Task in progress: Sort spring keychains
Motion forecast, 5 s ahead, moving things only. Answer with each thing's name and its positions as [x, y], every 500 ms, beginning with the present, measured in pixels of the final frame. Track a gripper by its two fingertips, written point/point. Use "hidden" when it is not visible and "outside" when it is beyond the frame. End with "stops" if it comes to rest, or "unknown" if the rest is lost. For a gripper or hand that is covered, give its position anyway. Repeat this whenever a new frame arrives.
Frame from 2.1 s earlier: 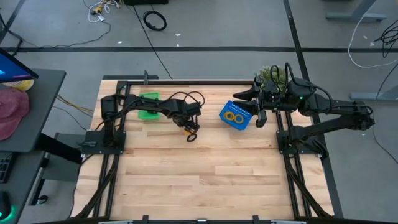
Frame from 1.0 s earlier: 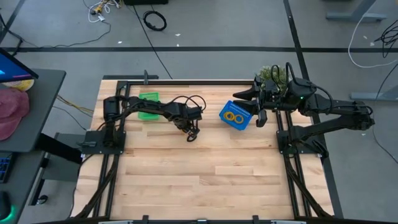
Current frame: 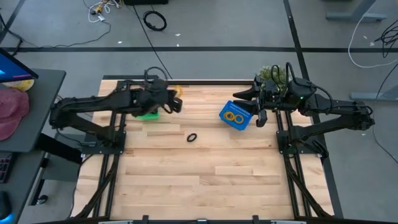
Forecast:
yellow spring coil ring: [178, 91] [188, 85] [198, 95] [204, 100] [208, 102] [208, 102] [208, 101] [208, 101] [209, 104] [229, 106] [249, 90]
robot's left gripper: [175, 91]/[176, 92] [186, 82]/[187, 84] [199, 94]/[200, 96] [206, 98]/[206, 100] [209, 97]/[209, 99] [208, 97]/[209, 99] [208, 97]/[209, 99] [208, 98]/[209, 100] [204, 97]/[207, 106] [182, 84]/[188, 94] [173, 80]/[179, 90]
robot's right gripper: [233, 101]/[233, 95] [230, 102]/[229, 96] [223, 105]/[222, 99] [215, 109]/[214, 102] [209, 113]/[208, 105] [207, 110]/[206, 103] [206, 110]/[206, 104] [206, 108]/[206, 107] [208, 108]/[208, 107] [222, 112]/[222, 110] [246, 96]/[246, 94]

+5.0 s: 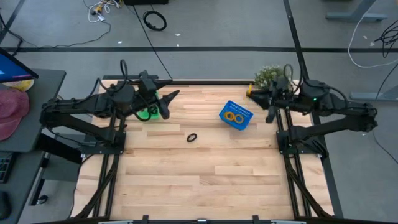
yellow spring coil ring: [249, 90] [263, 78] [259, 83] [242, 98] hidden hidden hidden hidden hidden [237, 121] hidden
robot's left gripper: [173, 80]/[179, 90] [173, 81]/[180, 90] [173, 81]/[180, 90] [173, 82]/[179, 92] [173, 83]/[179, 93] [176, 85]/[183, 95] [176, 85]/[182, 94] [176, 85]/[182, 94] [176, 85]/[182, 94] [176, 85]/[183, 94] [181, 95]/[186, 105]
robot's right gripper: [246, 96]/[246, 94] [263, 78]/[264, 77] [254, 80]/[254, 79] [236, 102]/[237, 101] [238, 115]/[239, 114] [236, 117]/[236, 116] [238, 122]/[239, 121] [235, 125]/[237, 122] [236, 116]/[238, 114] [228, 112]/[228, 109] [230, 126]/[229, 123]

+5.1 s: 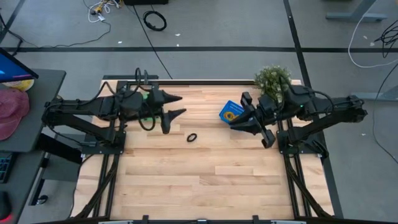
black spring coil ring: [192, 138] [192, 138] [192, 138] [192, 138] [192, 138] [192, 138] [192, 138] [192, 138] [191, 135] [191, 121] [187, 97]
robot's left gripper: [182, 98]/[186, 109] [192, 108]/[194, 119] [194, 110]/[201, 116] [186, 119]/[192, 124] [185, 129]/[191, 134] [187, 133]/[192, 138] [187, 134]/[192, 138] [189, 135]/[191, 137] [189, 135]/[190, 136] [190, 124]/[191, 124] [180, 90]/[181, 90]

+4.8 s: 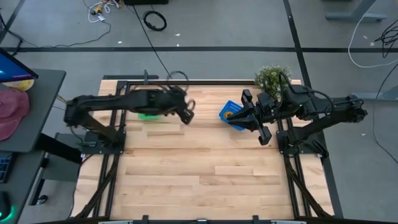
black spring coil ring: [190, 105] [182, 84] [197, 108] [197, 108] [210, 109] [210, 109] [210, 109] [214, 109] [237, 104] [256, 90] [267, 78]
robot's left gripper: [187, 106]/[188, 107] [177, 84]/[178, 84] [196, 105]/[196, 105] [197, 102]/[198, 103] [210, 103]/[210, 103] [210, 103]/[210, 103] [210, 103]/[210, 103] [208, 99]/[210, 104] [194, 91]/[199, 102] [185, 87]/[190, 97] [185, 87]/[191, 98]
robot's right gripper: [229, 122]/[227, 119] [229, 120]/[227, 117] [229, 119]/[228, 116] [224, 116]/[223, 110] [211, 119]/[210, 110] [205, 119]/[205, 111] [205, 116]/[205, 115] [208, 117]/[208, 115] [229, 112]/[229, 110] [254, 96]/[254, 94] [263, 81]/[264, 79]

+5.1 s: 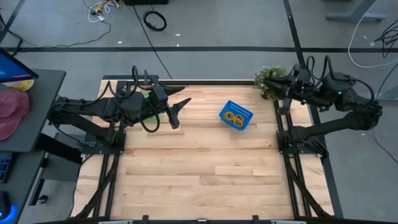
black spring coil ring: [269, 76] [228, 101] [208, 113] [203, 113] [202, 112] [203, 111] [185, 106] [157, 91] [145, 67] [148, 87] [149, 103]
robot's left gripper: [185, 87]/[191, 98] [189, 92]/[193, 103] [193, 97]/[195, 109] [202, 100]/[204, 112] [204, 100]/[207, 109] [205, 103]/[205, 105] [190, 100]/[190, 102] [143, 68]/[144, 68] [141, 56]/[143, 56] [143, 89]/[144, 89] [142, 104]/[144, 104]
robot's right gripper: [263, 82]/[263, 80] [228, 107]/[227, 105] [207, 120]/[206, 118] [199, 120]/[198, 118] [199, 120]/[197, 117] [202, 122]/[199, 115] [221, 112]/[219, 103] [226, 104]/[226, 96] [223, 105]/[223, 97] stops

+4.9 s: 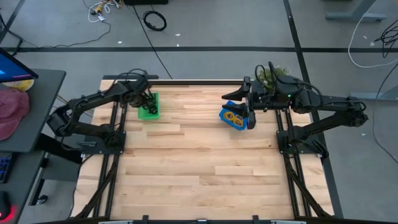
robot's left gripper: [143, 104]/[144, 103] [142, 103]/[145, 103] [145, 96]/[151, 97] [147, 84]/[152, 86] [164, 108]/[164, 108] [147, 107]/[147, 108] [134, 109]/[134, 109] [139, 116]/[139, 116] [150, 129]/[150, 129] [154, 140]/[154, 140] [154, 139]/[154, 139]
robot's right gripper: [222, 106]/[222, 97] [218, 109]/[218, 101] [221, 108]/[221, 100] [229, 102]/[228, 94] [230, 97]/[230, 89] [230, 95]/[230, 87] [230, 94]/[230, 87] [229, 93]/[230, 86] [230, 91]/[231, 85] [229, 92]/[231, 86] [236, 98]/[237, 94]

